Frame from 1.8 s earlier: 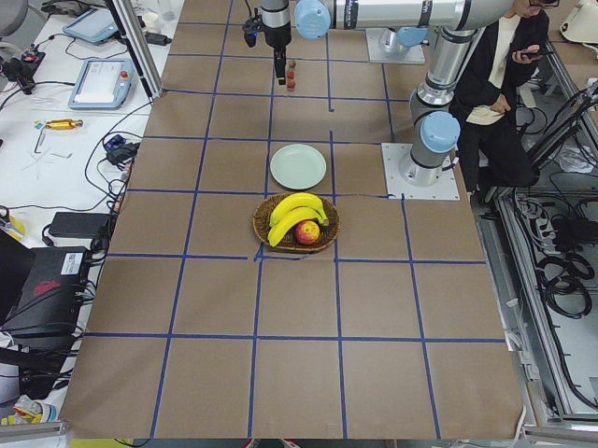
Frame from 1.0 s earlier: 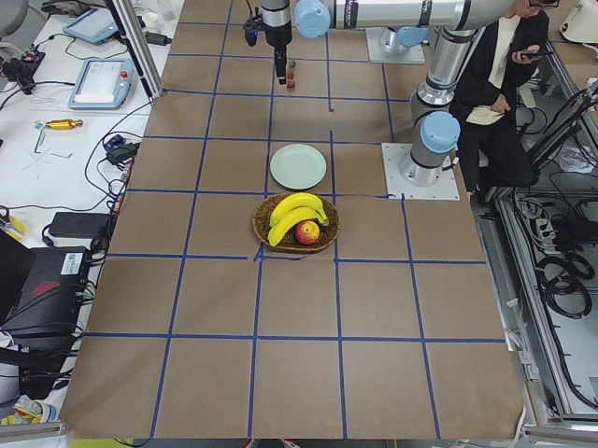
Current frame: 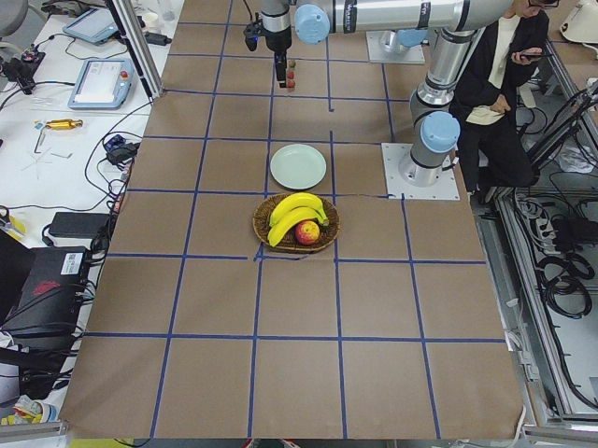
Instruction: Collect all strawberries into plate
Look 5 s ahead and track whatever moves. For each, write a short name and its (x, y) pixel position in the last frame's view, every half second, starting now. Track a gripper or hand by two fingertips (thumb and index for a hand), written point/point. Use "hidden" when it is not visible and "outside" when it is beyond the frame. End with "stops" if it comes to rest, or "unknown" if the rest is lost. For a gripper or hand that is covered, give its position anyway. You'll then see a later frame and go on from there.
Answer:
robot's right gripper: outside (286, 1)/outside (284, 21)/(283, 8) (289, 43)/(285, 31) (295, 57)/(289, 48) (296, 64)/(289, 55) (295, 67)/(287, 59) (295, 69)/(287, 60) (295, 69)/(289, 63) (291, 65)/(288, 61) (278, 48)/(275, 44)

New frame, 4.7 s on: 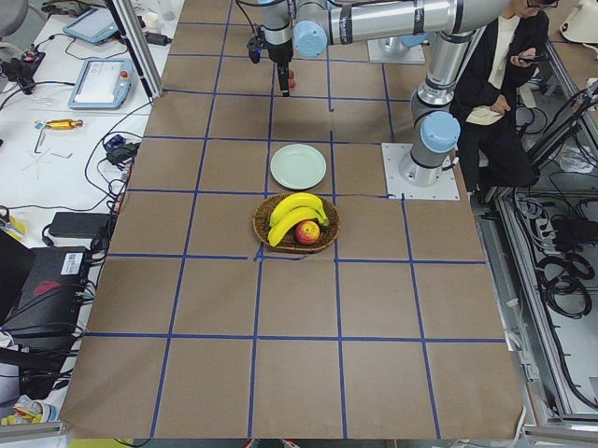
robot's right gripper: (285, 59)/(282, 55) (275, 46)/(272, 42) (281, 62)/(279, 58) (288, 86)/(285, 81) (291, 99)/(289, 95) (294, 102)/(291, 99) (294, 103)/(289, 95) (289, 83)/(282, 71) (284, 65)/(279, 52) (288, 66)/(290, 52) (290, 73)/(296, 60)

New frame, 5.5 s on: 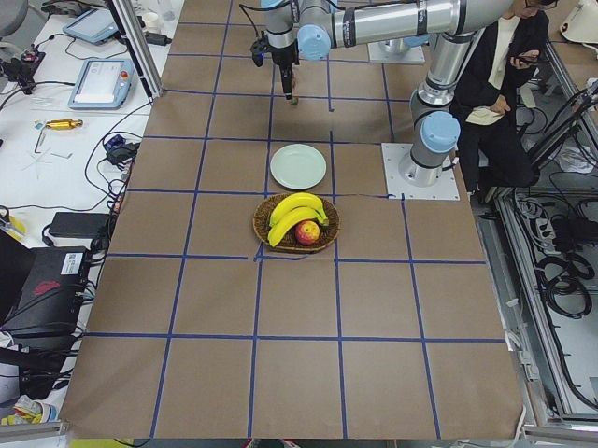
red strawberry: (291, 75) hidden hidden hidden hidden hidden hidden hidden hidden (294, 109) (294, 111)
hand on the right: (520, 56)/(511, 61) (520, 56)/(511, 61) (520, 57)/(511, 61) (520, 57)/(511, 62) (520, 57)/(511, 62) (520, 57)/(510, 62) (520, 57)/(510, 62) (520, 57)/(510, 62) (520, 57)/(510, 62) (519, 60)/(510, 65) (514, 77)/(513, 85)
robot's right gripper: (290, 78)/(298, 66) (291, 78)/(298, 68) (291, 78)/(298, 69) (292, 80)/(298, 71) (291, 76)/(294, 72) (276, 63)/(279, 59) (273, 62)/(276, 58) (286, 82)/(287, 78) (294, 102)/(295, 98) (298, 112)/(299, 108) (300, 114)/(301, 109)

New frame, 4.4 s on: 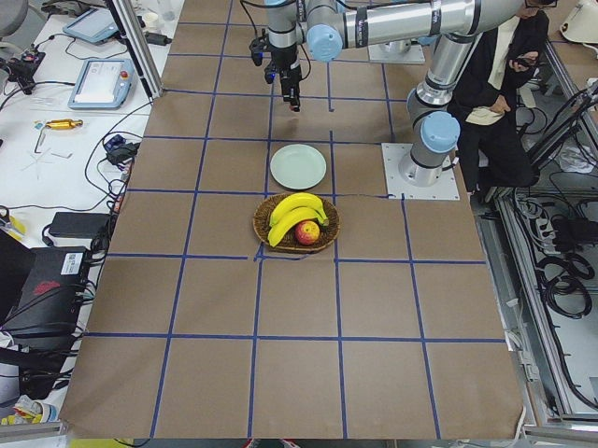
red strawberry: hidden hidden hidden hidden hidden (291, 84) (291, 84) (290, 84) (285, 80) (279, 76) (274, 73)
hand on the left: (509, 107)/(503, 112) (505, 108)/(503, 115) (501, 109)/(503, 117) (499, 111)/(502, 120) (499, 114)/(499, 124) (499, 117)/(495, 128) stops
hand on the right: (520, 58)/(510, 63) (515, 75)/(512, 82) (511, 92)/(515, 102) (508, 103)/(515, 114) (507, 108)/(513, 118) (506, 113)/(511, 121) stops
robot's right gripper: (297, 111)/(298, 107) (300, 114)/(300, 109) (299, 114)/(301, 103) (289, 86)/(292, 74) (285, 73)/(285, 61) (295, 80)/(291, 67) (294, 84)/(290, 72) (297, 87)/(293, 75) (298, 88)/(294, 78) (295, 86)/(293, 82) (282, 80)/(281, 76)

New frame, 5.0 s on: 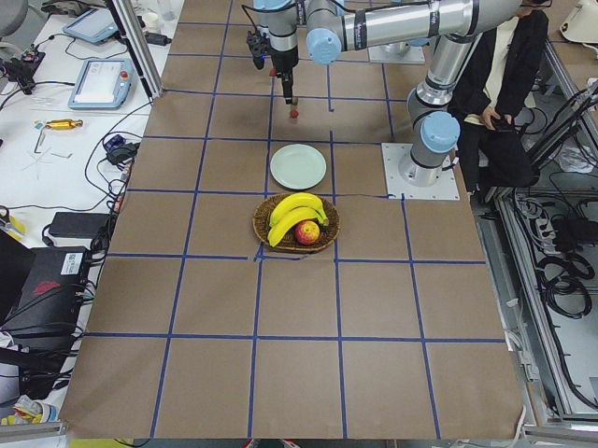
red strawberry: (274, 73) (271, 71) hidden hidden hidden hidden (295, 121) (295, 123) stops
hand on the left: (499, 118)/(494, 129) (500, 116)/(495, 129) (497, 119)/(493, 133) (494, 123)/(491, 137) (494, 134)/(488, 146) (494, 144)/(485, 156) (493, 150)/(483, 161) stops
robot's right gripper: (283, 80)/(282, 76) (277, 76)/(276, 72) (283, 86)/(282, 82) (292, 101)/(290, 97) (296, 114)/(295, 110) (301, 122)/(299, 118) (302, 126)/(301, 122) (303, 128)/(301, 121) (302, 122)/(298, 112) (298, 103)/(293, 90) (286, 72)/(284, 60)

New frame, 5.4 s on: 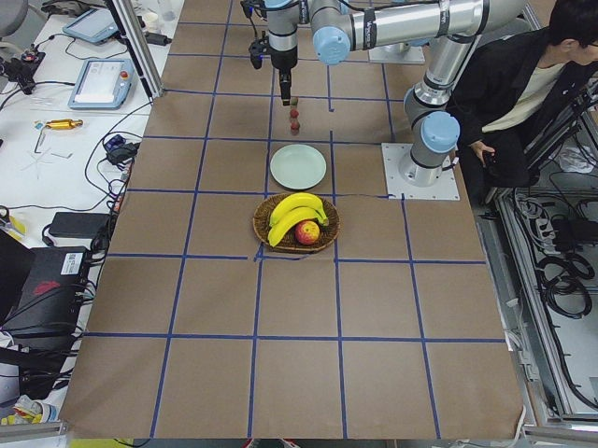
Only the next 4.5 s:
hand on the left: (494, 150)/(485, 163) (494, 150)/(485, 163) (493, 149)/(484, 163) (492, 148)/(484, 162) (500, 132)/(491, 147) (502, 127)/(494, 141) (490, 151)/(486, 159) (485, 159)/(483, 166) stops
hand on the right: outside outside outside outside outside (523, 104)/(529, 113) (540, 89)/(544, 101) (545, 85)/(549, 99) stops
robot's left gripper: (287, 106)/(286, 87) (286, 108)/(285, 89) (286, 107)/(284, 88) (286, 104)/(284, 85) (287, 97)/(286, 79) (289, 107)/(289, 89) (284, 122)/(284, 106) (287, 129)/(287, 115) (290, 129)/(290, 116) (294, 131)/(294, 119)
robot's right gripper: (276, 51)/(276, 39) (275, 25)/(275, 12) (277, 5)/outside (282, 9)/outside (282, 16)/(283, 2) (283, 20)/(283, 5) (285, 24)/(286, 10) (286, 27)/(286, 13) stops

